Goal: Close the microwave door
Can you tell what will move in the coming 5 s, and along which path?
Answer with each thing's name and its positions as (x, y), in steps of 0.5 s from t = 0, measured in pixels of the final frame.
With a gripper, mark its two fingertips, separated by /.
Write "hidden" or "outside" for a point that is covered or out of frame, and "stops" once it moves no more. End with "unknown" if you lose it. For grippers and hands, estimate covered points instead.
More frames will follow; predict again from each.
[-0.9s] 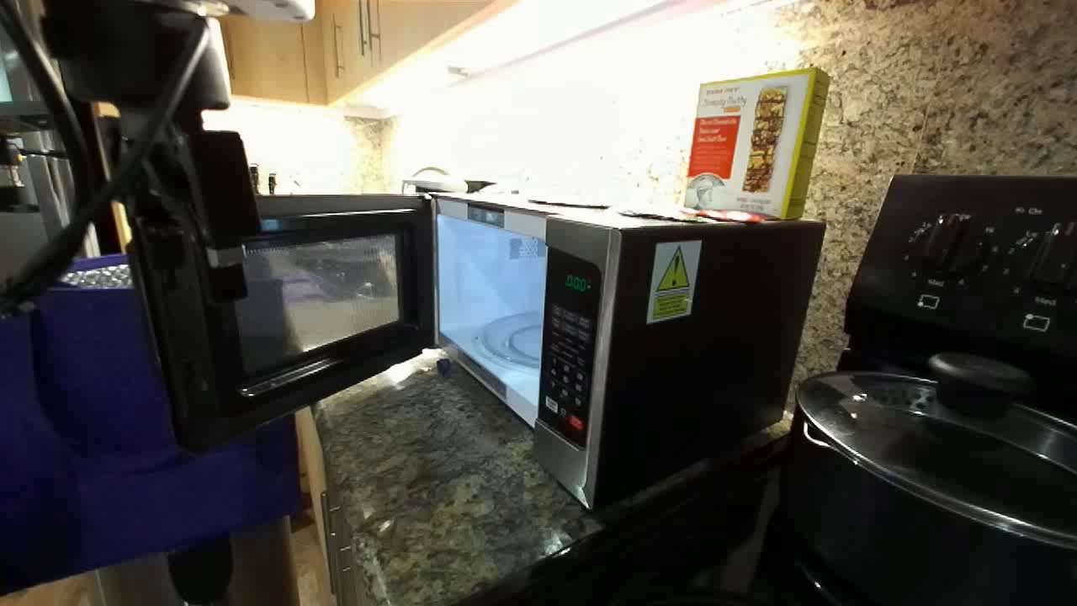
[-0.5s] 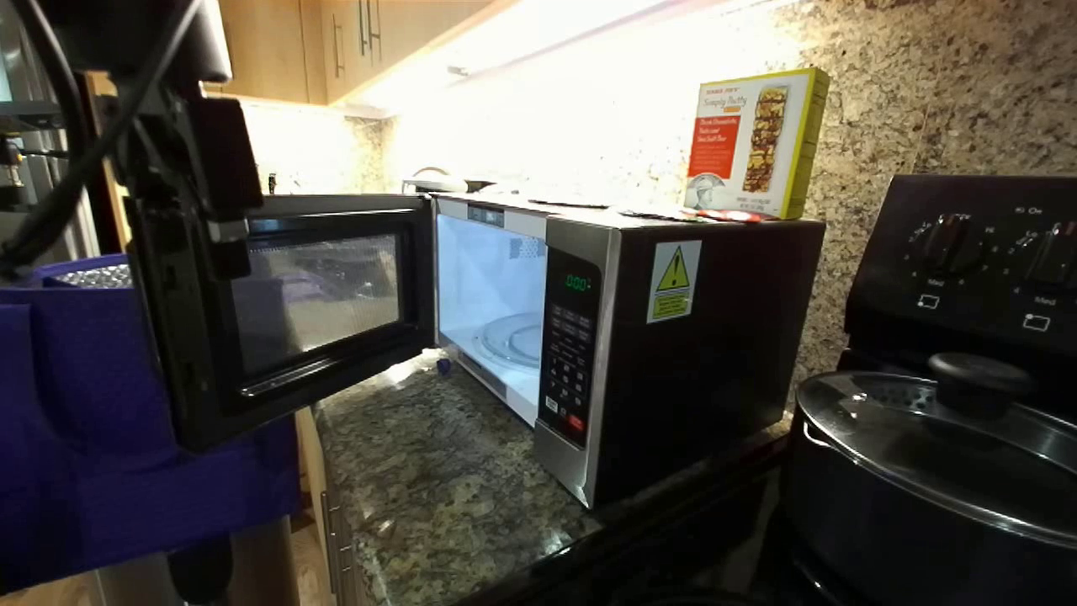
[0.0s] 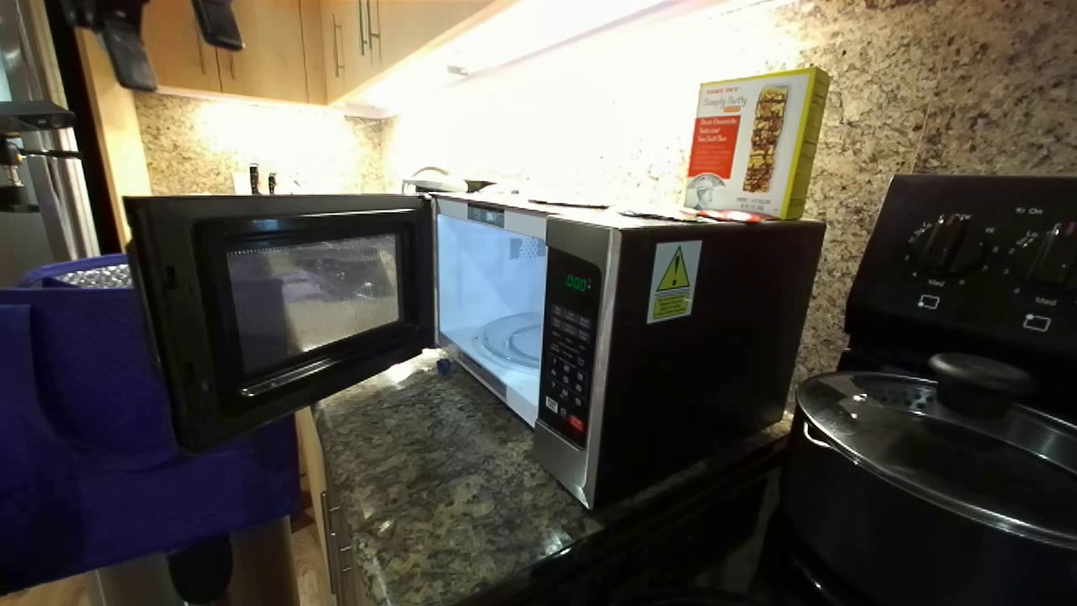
black and silver microwave door: (289, 303) (289, 303) (289, 303) (289, 303) (292, 304) (312, 309) (331, 315) (409, 319) (445, 323) (408, 325) (419, 325)
gripper: (220, 48)/(144, 89) (236, 6)/(145, 42) (266, 59)/(175, 80) (266, 90)/(174, 103) (261, 147)/(175, 149) (275, 192)/(196, 187) (300, 225)/(222, 217) (345, 227)/(248, 224) (318, 231)/(210, 227) (294, 250)/(208, 242) (286, 269)/(228, 256)

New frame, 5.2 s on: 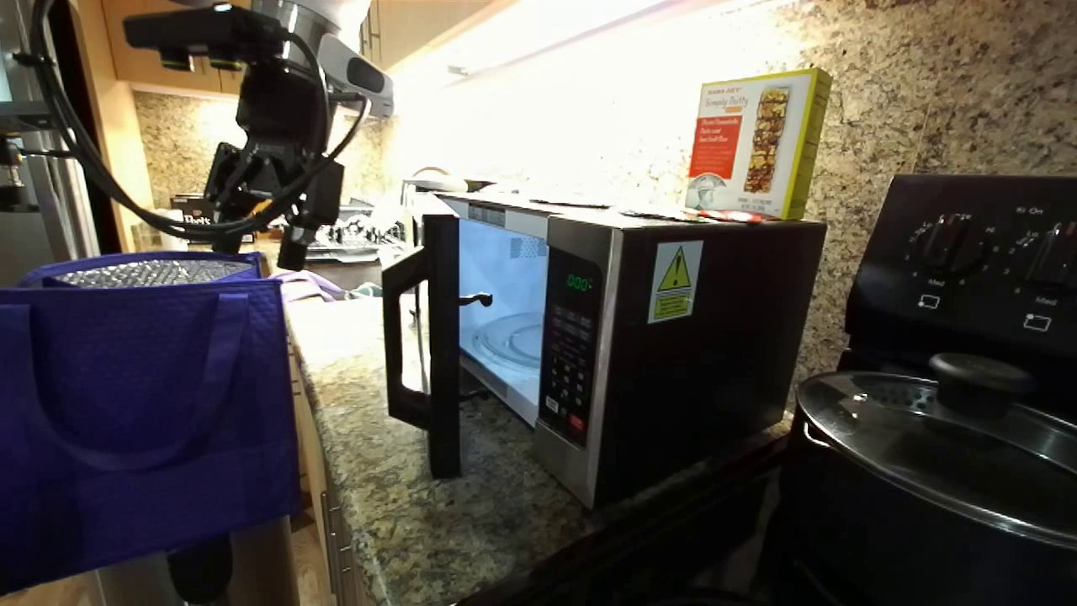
black and silver microwave door: (434, 325) (459, 320) (467, 318) (473, 315) (475, 315) stops
gripper: (286, 269)/(228, 256) (297, 263)/(263, 256) (333, 245)/(310, 244) (358, 240)/(343, 237) (410, 252)/(397, 246) (440, 240)/(437, 244) (448, 232)/(445, 238) (450, 232)/(446, 237) (472, 261)/(457, 242) (493, 275)/(467, 253) (467, 256)/(443, 233)

